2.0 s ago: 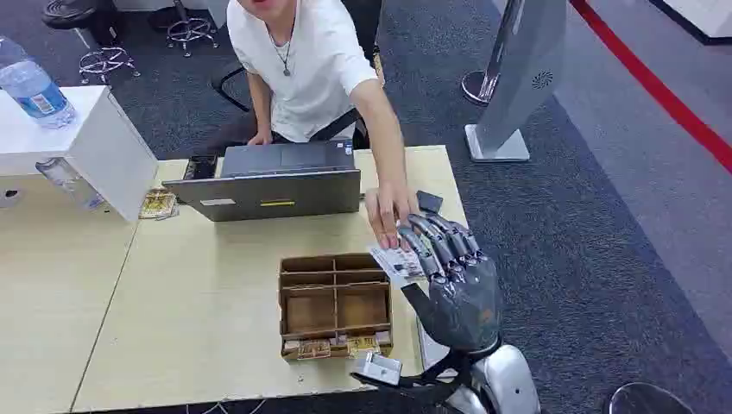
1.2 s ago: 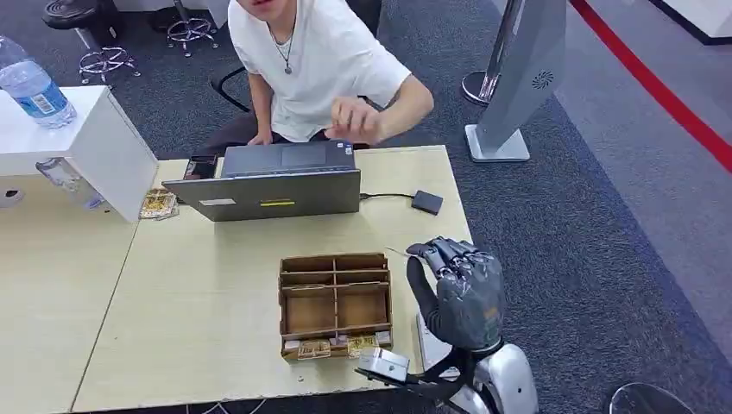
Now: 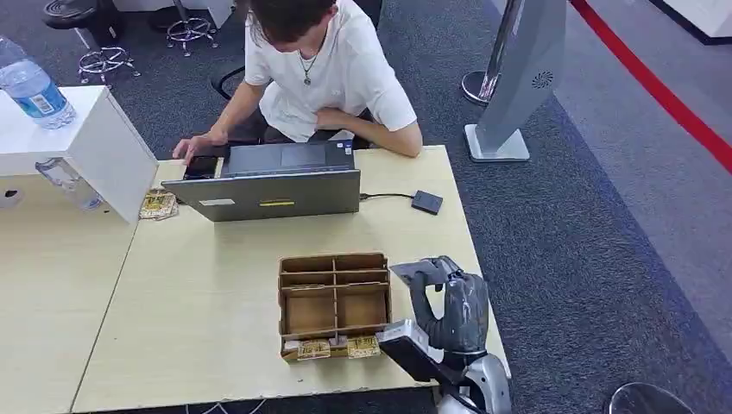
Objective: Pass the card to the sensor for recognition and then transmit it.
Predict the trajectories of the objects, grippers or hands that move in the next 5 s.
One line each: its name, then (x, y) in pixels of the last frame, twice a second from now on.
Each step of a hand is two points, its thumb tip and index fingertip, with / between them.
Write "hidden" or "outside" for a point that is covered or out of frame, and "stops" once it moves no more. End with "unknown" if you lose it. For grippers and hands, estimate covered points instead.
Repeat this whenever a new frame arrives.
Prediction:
white ID card: (414, 274) (426, 294) (433, 302) (435, 311) (433, 317) (432, 319) (431, 319) (436, 319) (441, 320) (447, 320) (448, 322)
robot hand: (417, 276)/(420, 265) (429, 295)/(433, 287) (436, 302)/(442, 295) (437, 312)/(444, 304) (435, 319)/(442, 310) (435, 321)/(442, 311) (436, 320)/(442, 311) (439, 321)/(445, 312) (443, 322)/(449, 313) stops
human hand on the left: (197, 151)/(185, 161) (267, 143)/(255, 148) (262, 144)/(251, 149) (262, 144)/(252, 149) (265, 143)/(253, 149) (263, 144)/(251, 150) (211, 151)/(203, 167) (219, 150)/(211, 165) (246, 145)/(237, 156) (272, 141)/(262, 148) (270, 142)/(259, 148)

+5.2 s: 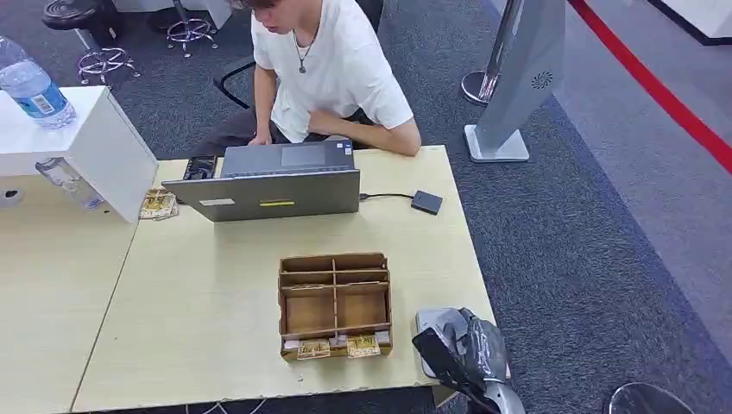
white ID card: (448, 323) (449, 317) (450, 308) (449, 285) (434, 267) (404, 250) (416, 226) (428, 201) hidden hidden hidden
robot hand: (448, 325)/(454, 316) (450, 318)/(455, 309) (451, 308)/(455, 300) (451, 287)/(455, 277) (436, 269)/(442, 259) (398, 261)/(406, 245) (376, 274)/(391, 229) (355, 287)/(376, 213) (350, 302)/(362, 228) (352, 317)/(350, 246) (355, 312)/(350, 248)
human hand on the left: (269, 143)/(257, 149) (226, 146)/(214, 154) (206, 146)/(195, 155) (264, 141)/(257, 144) (271, 140)/(264, 145) (271, 140)/(263, 145) (271, 140)/(262, 145) (271, 140)/(262, 145) (271, 140)/(260, 145) (271, 140)/(258, 145) (274, 138)/(265, 144)
human hand on the right: (313, 116)/(309, 130) (313, 114)/(309, 130) (310, 108)/(306, 122) (307, 93)/(307, 101) (362, 144)/(367, 154) (387, 220)/(395, 259) (399, 214)/(414, 241) (411, 209)/(432, 222) (363, 148)/(375, 162) (304, 117)/(307, 129) (304, 115)/(306, 129)

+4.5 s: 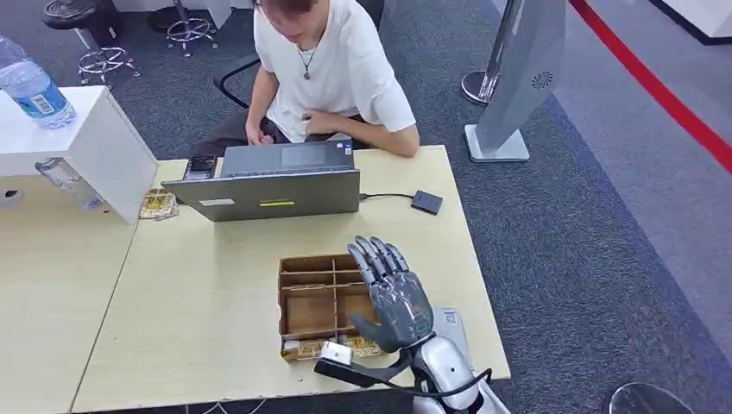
robot hand: (352, 317)/(350, 246) (355, 312)/(350, 248) (357, 306)/(350, 250) (357, 303)/(351, 256) (359, 301)/(355, 262) (361, 299)/(356, 265) (361, 296)/(356, 269) (360, 294)/(356, 270) (359, 292)/(356, 271) (352, 288)/(347, 272) (345, 287)/(340, 274)
human hand on the right: (304, 117)/(307, 129) (304, 115)/(306, 129) (303, 113)/(305, 128) (303, 113)/(305, 128) (303, 113)/(305, 128) (303, 113)/(305, 128) (303, 113)/(305, 128) (302, 111)/(305, 126) (301, 109)/(305, 125) (300, 108)/(305, 124) (290, 97)/(291, 110)

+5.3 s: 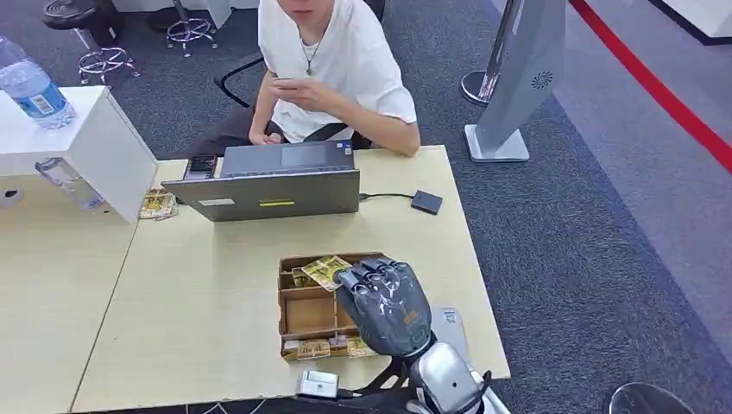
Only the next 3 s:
white ID card: (287, 84) (388, 208) (353, 231) (369, 223) (404, 205) hidden hidden
yellow printed card: (328, 272) (325, 252) (345, 214) (360, 215) (406, 200) hidden hidden
robot hand: (341, 289)/(336, 276) (336, 271)/(333, 256) (358, 231)/(359, 214) (359, 229)/(363, 214) (356, 249)/(361, 181) (347, 274)/(374, 189) (342, 289)/(382, 194)
human hand on the right: (274, 81)/(270, 90) (375, 192)/(349, 198) (344, 213)/(319, 196) (360, 207)/(350, 184) (397, 194)/(384, 178) (338, 140)/(332, 142) (302, 108)/(301, 120)

